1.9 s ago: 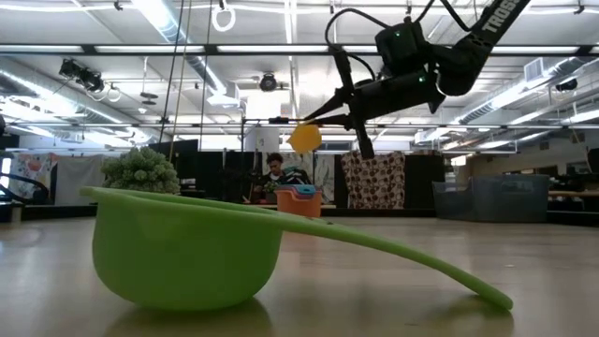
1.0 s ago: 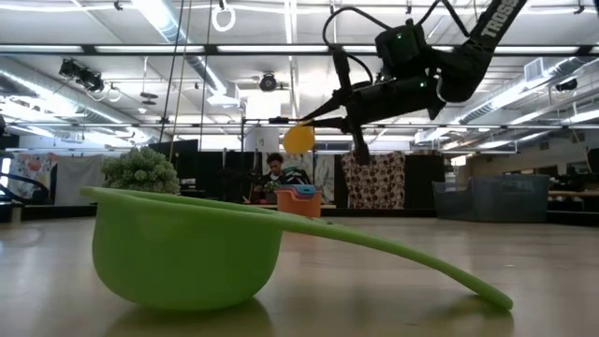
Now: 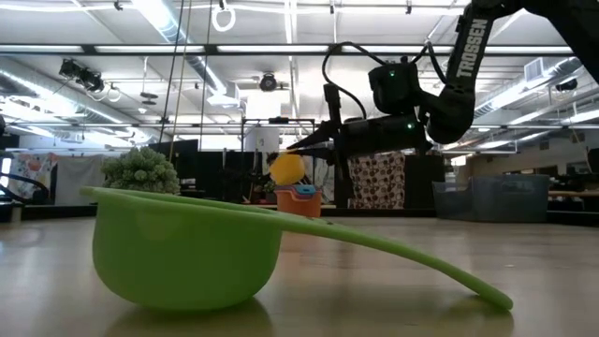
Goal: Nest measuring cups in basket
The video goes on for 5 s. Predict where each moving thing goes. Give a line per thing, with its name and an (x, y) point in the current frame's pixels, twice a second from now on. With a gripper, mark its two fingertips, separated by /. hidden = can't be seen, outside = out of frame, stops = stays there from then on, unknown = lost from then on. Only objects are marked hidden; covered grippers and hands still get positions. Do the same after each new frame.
yellow measuring cup: (287, 168) (296, 175) (301, 179) (300, 176) (301, 173) (302, 180) (303, 183) (304, 186) stops
robot's right gripper: (289, 151)/(289, 153) (296, 157)/(296, 158) (304, 167)/(305, 171) (304, 156)/(306, 167) (305, 145)/(306, 156) (307, 164)/(310, 176) (315, 169)/(318, 182) (319, 161)/(321, 174) (322, 178)/(325, 190) (325, 138)/(327, 149) (363, 31)/(360, 43)

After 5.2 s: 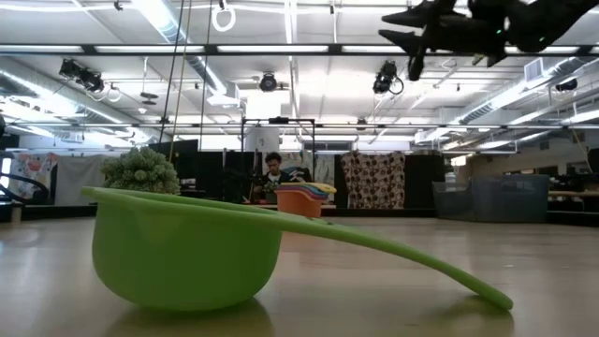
green measuring cup: (215, 248) (215, 248) (215, 248) (215, 248) (216, 248) (217, 250) (218, 251) (210, 251) (182, 240) (210, 210) (248, 95)
robot's left gripper: outside (187, 5)/outside (186, 3)/outside outside (206, 26)/outside (191, 135)/(175, 109) (252, 173)/(251, 153) (219, 242)/(210, 235) (215, 277)/(204, 280) (211, 253)/(209, 253) (252, 113)/(250, 112)
robot's right gripper: (380, 20)/(377, 32) (416, 23)/(416, 34) outside outside outside outside outside outside outside outside outside

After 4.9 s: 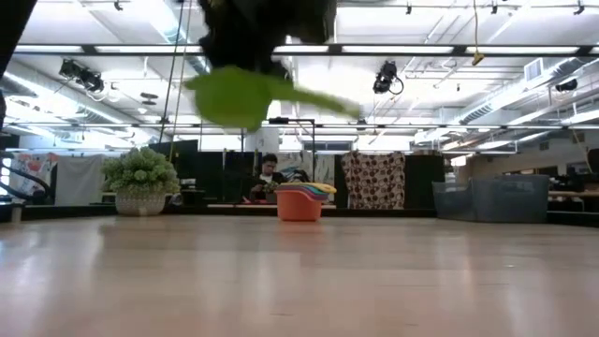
green measuring cup: (243, 97) (266, 86) (284, 104) (288, 148) (293, 166) (299, 176) (299, 178) (298, 178) (296, 184) stops
robot's left gripper: (244, 134)/(242, 133) (265, 103)/(264, 103) (291, 109)/(290, 109) (297, 151)/(296, 151) (307, 171)/(306, 171) (306, 180)/(305, 180) (305, 181)/(303, 181) (302, 182)/(301, 182) (295, 184)/(294, 184) (292, 181)/(286, 183) (284, 139)/(280, 142)
robot's right gripper: outside outside outside (418, 13)/(419, 24) (414, 22)/(417, 32) (414, 24)/(417, 34) (414, 24)/(417, 35) (414, 24)/(417, 35) (414, 24)/(417, 34) (414, 24)/(417, 34) (404, 41)/(408, 49)

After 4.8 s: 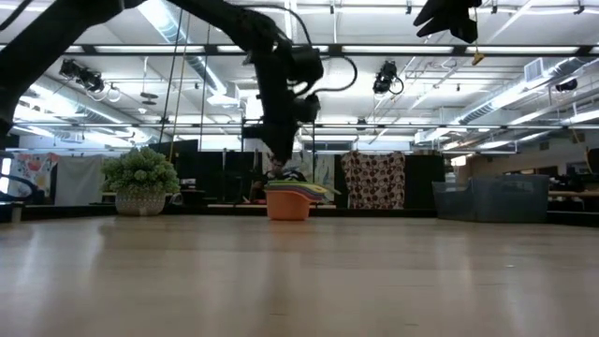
robot's left gripper: (288, 159)/(283, 163) (279, 115)/(281, 110) (252, 143)/(254, 141) (291, 161)/(291, 161) (288, 173)/(288, 173) (292, 197)/(292, 197) (294, 201)/(294, 201) (298, 208)/(298, 208) (302, 207)/(302, 207) stops
robot's right gripper: (412, 26)/(416, 36) (389, 73)/(390, 75) (354, 110)/(354, 111) (348, 150)/(348, 150) (342, 169)/(342, 169) (334, 172)/(334, 172) (328, 185)/(328, 185) (325, 184)/(325, 184) stops

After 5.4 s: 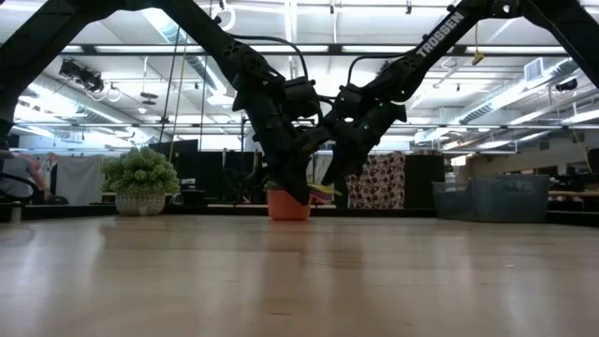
robot's left gripper: (303, 205)/(303, 205) (303, 205)/(303, 205) (304, 204)/(304, 204) (306, 202)/(306, 202) (302, 203)/(302, 203) (291, 168)/(291, 168) (293, 129)/(293, 128) (292, 121)/(292, 121) (305, 110)/(305, 109) stops
robot's right gripper: (323, 183)/(323, 183) (323, 176)/(323, 176) (326, 196)/(326, 196) (326, 199)/(326, 199) (330, 201)/(330, 201) (366, 144)/(366, 144) (477, 72)/(477, 72) outside outside outside outside

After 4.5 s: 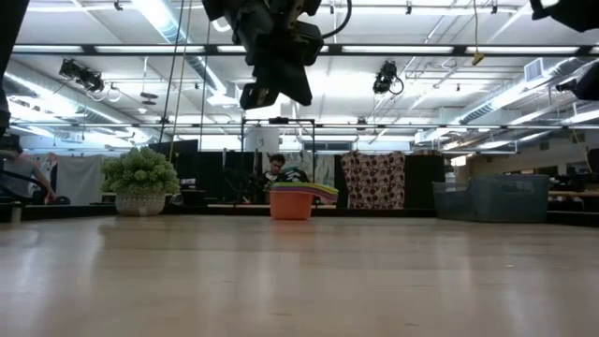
small dark purple measuring cup: hidden hidden hidden hidden hidden hidden hidden hidden (421, 120) (381, 134) (343, 146)
robot's left gripper: (305, 106)/(306, 106) (305, 106)/(305, 106) (305, 107)/(306, 106) (305, 107)/(306, 106) (305, 107)/(306, 106) (307, 106)/(307, 106) (306, 108)/(307, 107) (295, 102)/(295, 102) (261, 68)/(262, 67) (242, 82)/(243, 82) (237, 91)/(238, 90)
robot's right gripper: outside outside outside outside outside outside outside outside (431, 130)/(430, 131) (327, 132)/(327, 132) (306, 159)/(305, 159)

